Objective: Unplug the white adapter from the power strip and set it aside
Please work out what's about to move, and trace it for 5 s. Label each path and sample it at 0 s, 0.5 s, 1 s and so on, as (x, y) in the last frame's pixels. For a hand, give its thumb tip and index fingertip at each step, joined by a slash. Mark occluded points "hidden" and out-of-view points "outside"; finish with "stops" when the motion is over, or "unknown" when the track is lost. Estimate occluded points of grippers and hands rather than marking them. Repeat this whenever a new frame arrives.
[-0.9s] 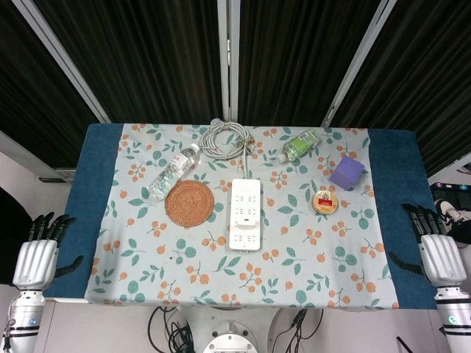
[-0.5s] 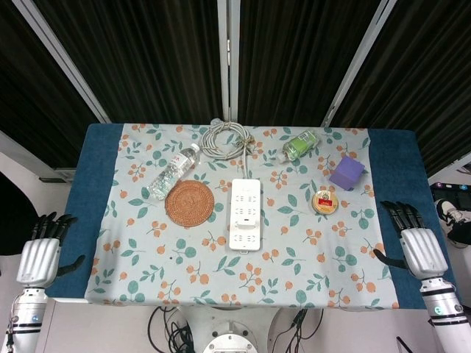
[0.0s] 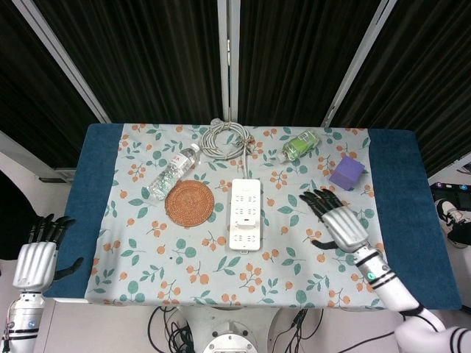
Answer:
white power strip: (245, 215) (245, 215) (238, 214) stops
white adapter: (245, 222) (245, 222) (237, 221) (233, 221) stops
left robot hand: (82, 258)/(75, 220) (82, 258)/(75, 220) (92, 258)/(88, 219) (144, 262)/(155, 234) (204, 268)/(222, 249) (217, 263)/(234, 245) (220, 260)/(236, 243) stops
right robot hand: (312, 241)/(300, 196) (275, 236)/(261, 193) (252, 233)/(236, 192) (258, 226)/(232, 187) (255, 223)/(216, 193) (248, 227)/(217, 203) (244, 229)/(217, 212) (241, 229)/(218, 214) stops

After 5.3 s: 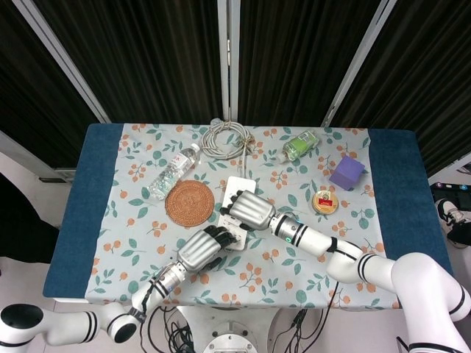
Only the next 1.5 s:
white adapter: (233, 219) (257, 204) (278, 210) (283, 202)
left robot hand: (222, 259)/(237, 241) (215, 254)/(231, 234) (183, 235)/(194, 211) (115, 221)/(116, 188)
right robot hand: (241, 226)/(222, 213) (264, 213)/(246, 196) (291, 221)/(274, 196) (319, 215)/(302, 178)

